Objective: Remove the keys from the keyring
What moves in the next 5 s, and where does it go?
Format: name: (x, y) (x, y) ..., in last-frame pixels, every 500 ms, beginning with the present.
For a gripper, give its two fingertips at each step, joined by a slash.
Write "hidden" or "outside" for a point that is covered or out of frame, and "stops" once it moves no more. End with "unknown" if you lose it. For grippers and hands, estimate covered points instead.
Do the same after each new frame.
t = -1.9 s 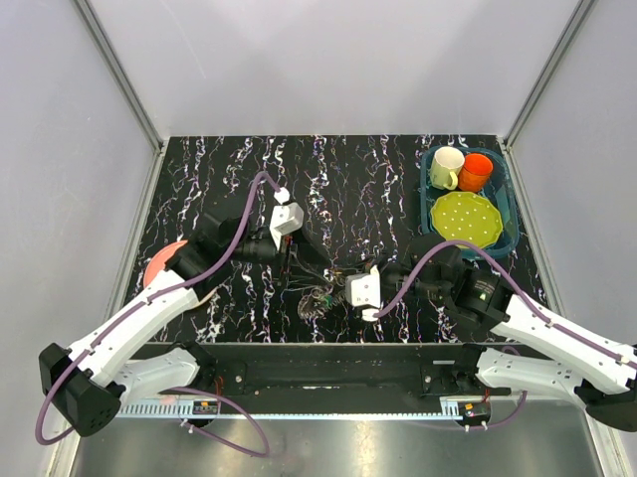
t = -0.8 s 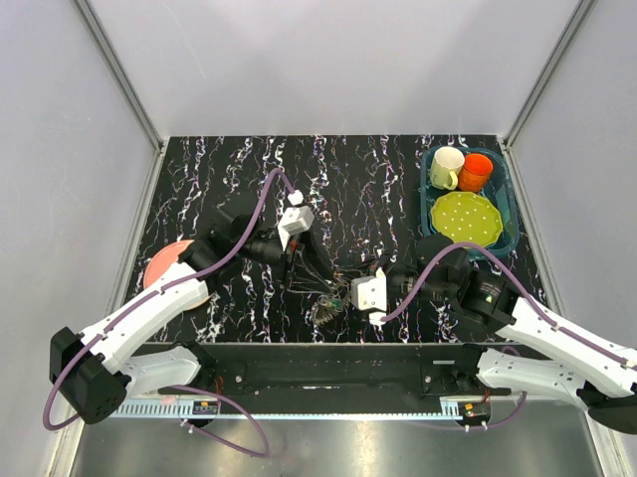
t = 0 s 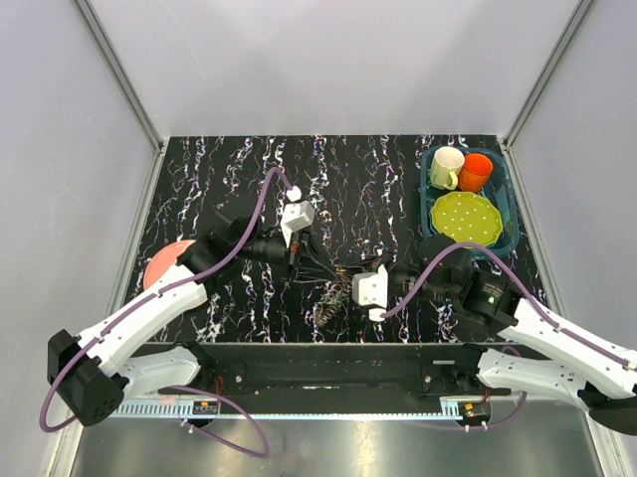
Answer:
large metal keyring with wire loops: (334, 297) (322, 282) (322, 279) (322, 275) (322, 270) (322, 266) (313, 259) (308, 258) (314, 260) (319, 267) (321, 273)
yellow-capped key: (341, 272) (343, 267) hidden hidden hidden hidden hidden hidden (318, 249) (322, 254) (324, 258)
robot's left gripper: (338, 276)/(338, 276) (333, 263)/(333, 263) (328, 257)/(328, 257) (323, 250)/(323, 250) (316, 243)/(316, 243) (314, 239)/(315, 239) (312, 233)/(312, 234) (302, 236)/(302, 237) (306, 242)/(306, 242) (312, 246)/(312, 246) (315, 250)/(315, 250)
robot's right gripper: (339, 266)/(339, 266) (345, 262)/(345, 262) (337, 259)/(337, 259) (334, 254)/(334, 254) (325, 248)/(325, 248) (324, 245)/(324, 245) (325, 237)/(325, 237) (321, 249)/(323, 245) (334, 225)/(341, 217) (325, 247)/(326, 239) (324, 250)/(324, 243)

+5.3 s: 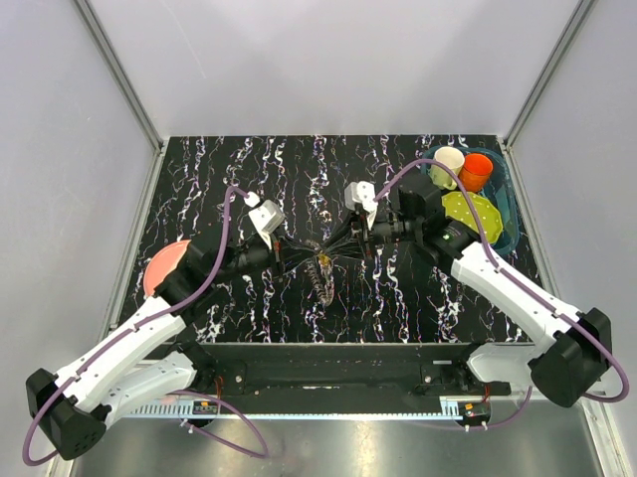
large metal keyring with wire loops: (320, 274) (320, 272) (320, 270) (328, 263) (329, 272) (325, 288) (327, 284) (326, 281) (322, 279) (323, 273) (318, 266)
yellow-capped key: (323, 259) (324, 262) (327, 263) (334, 255) (336, 264) (332, 278) (333, 279) (332, 278) (326, 271) (327, 258) (327, 255)
robot's left gripper: (316, 251)/(316, 251) (316, 252)/(316, 252) (315, 249)/(317, 253) (310, 247)/(318, 262) (317, 255)/(321, 268) (324, 263)/(325, 270) (328, 266)/(328, 269) (326, 269)/(326, 269) (318, 259)/(318, 259) (318, 244)/(318, 245) (317, 243)/(317, 244)
robot's right gripper: (324, 250)/(324, 245) (321, 254)/(321, 252) (322, 253)/(322, 253) (333, 240)/(333, 240) (332, 260)/(332, 260) (329, 267)/(329, 267) (329, 267)/(329, 267) (328, 267)/(328, 264) (327, 260)/(330, 250) (326, 246)/(330, 235) (326, 242)/(326, 242)

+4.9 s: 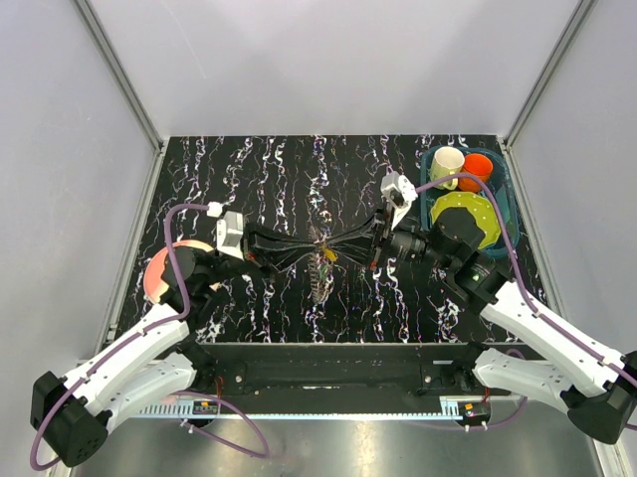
large metal keyring with wire loops: (318, 265) (315, 266) (315, 263) (311, 257) (305, 260) (302, 262) (302, 263) (302, 265) (308, 273) (309, 275) (323, 269)
yellow-capped key: (329, 254) (320, 255) (318, 249) (314, 245) (308, 248) (307, 249) (307, 251) (307, 254) (307, 256) (309, 262) (325, 267)
robot's left gripper: (317, 244)/(317, 244) (316, 241)/(316, 241) (313, 235)/(313, 235) (306, 233)/(306, 233) (306, 235)/(306, 236) (304, 234)/(304, 234) (303, 235)/(303, 236) (304, 241)/(304, 241) (303, 242)/(303, 242) (304, 243)/(304, 244) (290, 233)/(295, 253)
robot's right gripper: (327, 242)/(327, 241) (322, 244)/(322, 244) (318, 238)/(318, 238) (313, 234)/(313, 234) (309, 237)/(309, 237) (307, 238)/(307, 238) (316, 233)/(320, 228) (319, 241)/(320, 229) (307, 249)/(307, 240) (306, 251)/(306, 251) (323, 252)/(323, 252)

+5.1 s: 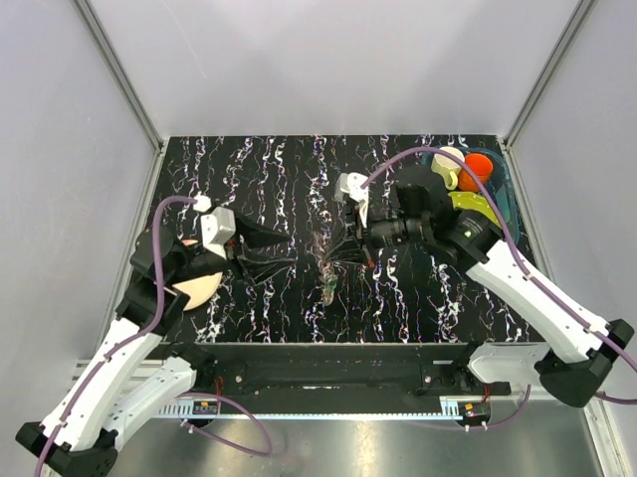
large metal keyring with wire loops: (325, 268) (328, 305) (323, 306) (324, 307) (323, 308) (320, 301) (313, 280) (306, 263) (300, 259) stops
yellow-capped key: (328, 268) (334, 292) (329, 291) (329, 293) (328, 295) (324, 289) (318, 267) (312, 247) (305, 242) stops
robot's left gripper: (292, 237)/(297, 257) (304, 257)/(305, 269) (320, 276)/(319, 286) (323, 274)/(323, 284) (323, 278)/(322, 284) (323, 281)/(323, 281) (313, 258)/(313, 258) (303, 230)/(303, 230) (289, 229)/(289, 230) (291, 229)/(291, 230) (295, 232)/(295, 233)
robot's right gripper: (325, 257)/(325, 257) (331, 283)/(331, 283) (326, 283)/(326, 283) (325, 284)/(325, 284) (323, 285)/(323, 285) (323, 286)/(323, 286) (334, 270)/(338, 255) (324, 258)/(330, 246) (319, 248)/(323, 235) (322, 244)/(323, 227) (315, 233)/(316, 217)

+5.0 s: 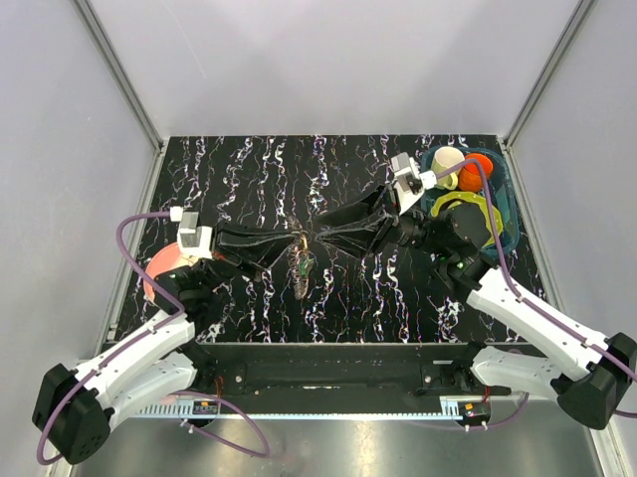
large metal keyring with wire loops: (299, 259) (301, 262) (300, 261) (299, 257) (297, 257) (289, 257) (305, 267) (297, 266) (279, 250) (276, 238) (275, 232)
yellow-capped key: (304, 241) (306, 242) (305, 243) (303, 245) (305, 251) (307, 253) (313, 241) (333, 231) (356, 232) stops
robot's left gripper: (296, 233)/(296, 233) (297, 232)/(297, 233) (297, 233)/(297, 233) (297, 232)/(297, 232) (297, 231)/(297, 232) (297, 231)/(297, 231) (292, 236)/(292, 236) (287, 239)/(287, 239) (266, 224)/(266, 224) (263, 216)/(263, 216) (270, 210)/(270, 210)
robot's right gripper: (315, 233)/(315, 218) (308, 232)/(308, 226) (307, 229)/(307, 229) (306, 232)/(306, 232) (305, 236)/(305, 236) (305, 239)/(305, 239) (314, 230)/(314, 230) (338, 217)/(338, 217) (359, 227)/(359, 227) (360, 216)/(376, 218) (366, 204)/(394, 205)

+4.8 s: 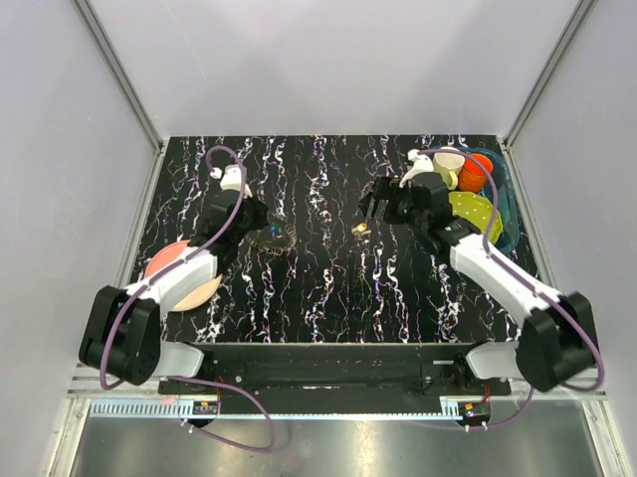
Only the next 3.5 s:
robot's left gripper: (266, 207)/(267, 207) (277, 199)/(277, 199) (265, 210)/(265, 210) (257, 232)/(257, 232) (249, 249)/(262, 243) (247, 217)/(274, 221) (252, 234)/(276, 247) (252, 239)/(276, 253)
robot's right gripper: (360, 204)/(388, 205) (369, 208)/(398, 208) (365, 216)/(392, 216) (364, 218)/(391, 219) (364, 226)/(390, 227) (382, 230)/(410, 234) (389, 237)/(413, 239) (389, 239)/(413, 240)

